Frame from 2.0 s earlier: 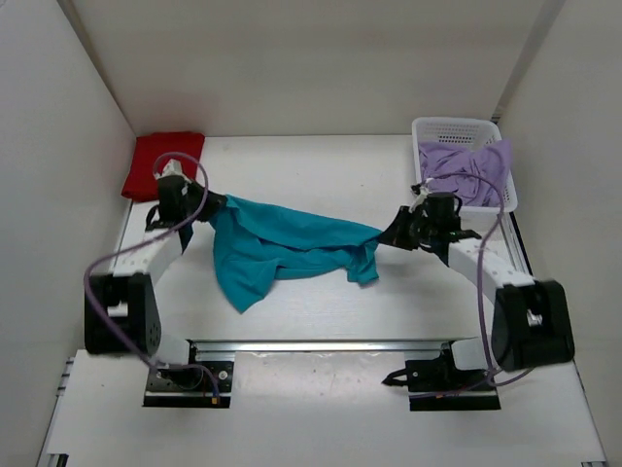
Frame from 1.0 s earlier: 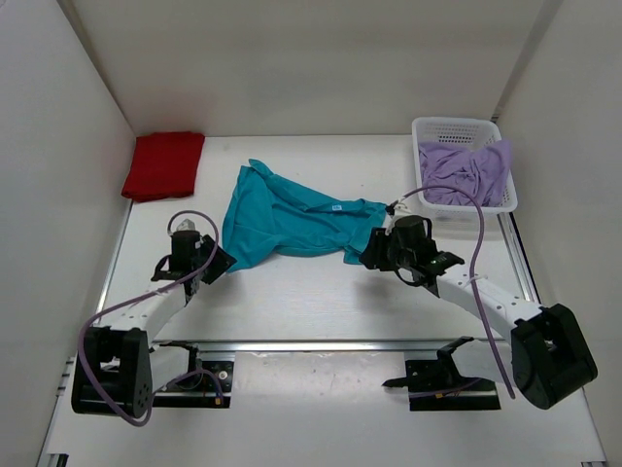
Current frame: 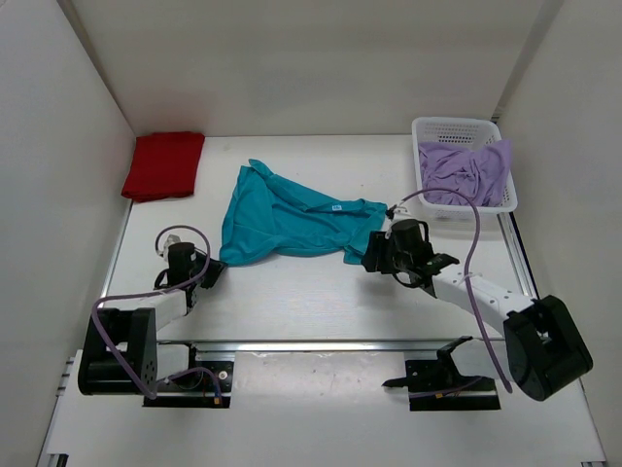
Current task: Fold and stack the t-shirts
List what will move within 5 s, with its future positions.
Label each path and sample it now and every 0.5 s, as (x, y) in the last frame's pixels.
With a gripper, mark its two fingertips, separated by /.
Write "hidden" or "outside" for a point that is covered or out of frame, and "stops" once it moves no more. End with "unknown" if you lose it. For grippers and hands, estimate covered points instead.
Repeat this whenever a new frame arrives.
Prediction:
teal t-shirt: (291, 220) (291, 220) (292, 219) (295, 215) (304, 185) (309, 144) (314, 102) (316, 120) (315, 189) (315, 241) (315, 231)
robot's left gripper: (225, 264)/(225, 264) (228, 251)/(228, 251) (233, 252)/(233, 252) (236, 203)/(236, 203) (178, 135)/(178, 135) (195, 135)/(195, 135) (196, 84)/(196, 84) (172, 97)/(172, 97) (196, 249)/(196, 249) (207, 260)/(207, 260) (208, 227)/(208, 227)
robot's right gripper: (362, 261)/(378, 260) (346, 242)/(362, 239) (353, 241)/(358, 240) (380, 216)/(383, 215) (436, 131)/(439, 131) (417, 104)/(421, 104) (431, 54)/(434, 55) (434, 79)/(438, 79) (401, 266)/(404, 267) (398, 290)/(400, 291) (400, 239)/(402, 240)

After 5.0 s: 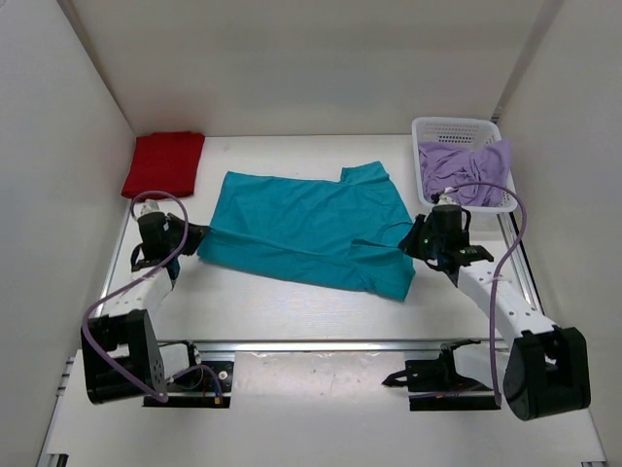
robot's left gripper: (207, 228)/(207, 228) (207, 235)/(209, 229) (257, 240)/(259, 238) (263, 258)/(265, 257) (253, 264)/(254, 263) (244, 262)/(244, 261) (271, 252)/(272, 251) (249, 272)/(251, 269) (255, 262)/(259, 258) stops
robot's right gripper: (401, 244)/(403, 245) (393, 220)/(396, 221) (387, 253)/(394, 254) (402, 267)/(414, 272) (402, 258)/(405, 259) (410, 251)/(415, 252) (391, 262)/(394, 263) (405, 278)/(409, 279) (353, 241)/(360, 242) (345, 239)/(353, 239) (343, 235)/(346, 235)

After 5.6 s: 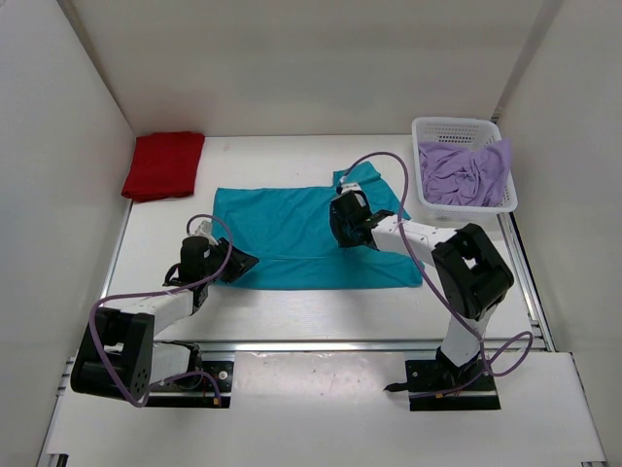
teal t-shirt: (321, 234) (321, 234) (321, 234) (317, 238) (308, 248) (305, 256) stops
robot's left gripper: (254, 262)/(257, 259) (255, 265)/(258, 262) (255, 265)/(258, 262) (271, 270)/(274, 267) (259, 292)/(263, 289) (228, 220)/(228, 220) (195, 208)/(201, 202) (201, 212)/(209, 204) (206, 208)/(208, 207) (210, 210)/(210, 210) (213, 209)/(213, 209)
robot's right gripper: (344, 240)/(352, 238) (346, 242)/(349, 242) (337, 246)/(346, 243) (372, 260)/(374, 260) (370, 294)/(373, 294) (360, 268)/(362, 267) (357, 271)/(359, 271) (356, 272)/(358, 272) (354, 257)/(359, 257) (359, 182)/(370, 183) (358, 176)/(367, 176)

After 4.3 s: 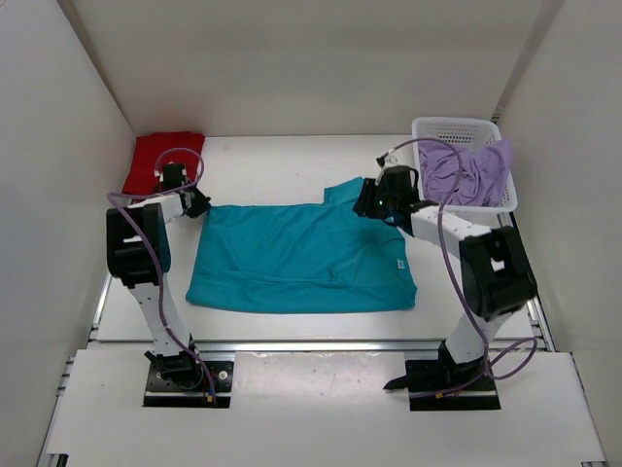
teal t-shirt: (305, 256) (305, 256) (305, 256) (305, 258) (303, 264) (302, 270) (304, 275) stops
robot's left gripper: (209, 207)/(209, 207) (212, 209)/(212, 209) (213, 210)/(213, 210) (210, 208)/(210, 208) (204, 211)/(204, 211) (198, 219)/(198, 219) (191, 243)/(193, 240) (238, 236)/(241, 234) (258, 264)/(261, 263) (253, 258)/(256, 257) (252, 257)/(254, 256)
robot's right gripper: (355, 208)/(364, 208) (358, 175)/(369, 176) (360, 179)/(362, 179) (362, 177)/(364, 177) (379, 211)/(382, 210) (396, 245)/(398, 245) (393, 289)/(396, 289) (361, 277)/(363, 276) (340, 280)/(345, 278) (345, 280)/(353, 277) (345, 284)/(353, 280)

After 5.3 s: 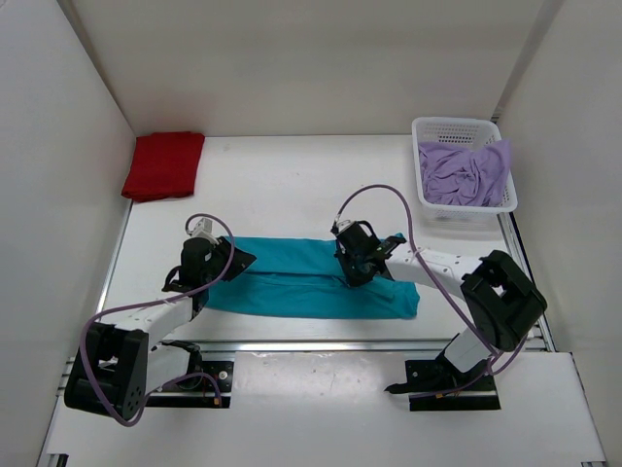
teal t-shirt: (304, 277) (304, 278) (304, 278) (304, 278) (304, 277) (303, 275) (303, 276) (304, 277) (302, 270) (292, 241) (294, 225)
robot's left gripper: (251, 258)/(254, 256) (243, 249)/(245, 247) (252, 245)/(254, 243) (246, 245)/(248, 243) (237, 246)/(238, 244) (232, 245)/(233, 242) (257, 250)/(259, 248) (216, 254)/(217, 250) (219, 251)/(221, 247) (249, 238)/(252, 235) (257, 262)/(262, 259)
robot's right gripper: (349, 282)/(351, 281) (339, 286)/(342, 284) (368, 263)/(372, 263) (397, 242)/(404, 246) (397, 244)/(399, 245) (399, 241)/(406, 246) (370, 293)/(372, 294) (376, 289)/(379, 289) (367, 260)/(369, 260) (327, 184)/(329, 185) (327, 146)/(334, 146)

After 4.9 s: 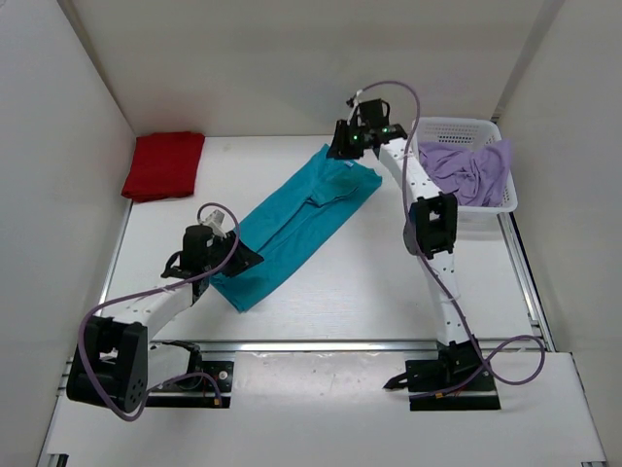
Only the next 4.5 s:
teal t-shirt: (294, 225) (293, 225) (294, 227) (302, 228) (316, 229) (330, 230) stops
robot's left gripper: (258, 260)/(261, 258) (255, 251)/(260, 249) (252, 247)/(257, 245) (264, 257)/(270, 255) (275, 308)/(289, 307) (290, 306)/(296, 305) (299, 306)/(299, 306) (287, 312)/(290, 311) (290, 316)/(292, 316) (288, 302)/(288, 302)
robot's right gripper: (326, 157)/(333, 158) (315, 243)/(324, 239) (270, 281)/(279, 279) (338, 277)/(341, 277) (366, 304)/(377, 305) (368, 310)/(375, 312) (367, 310)/(373, 311) (363, 313)/(372, 315) (362, 317)/(366, 318) (361, 307)/(363, 307)

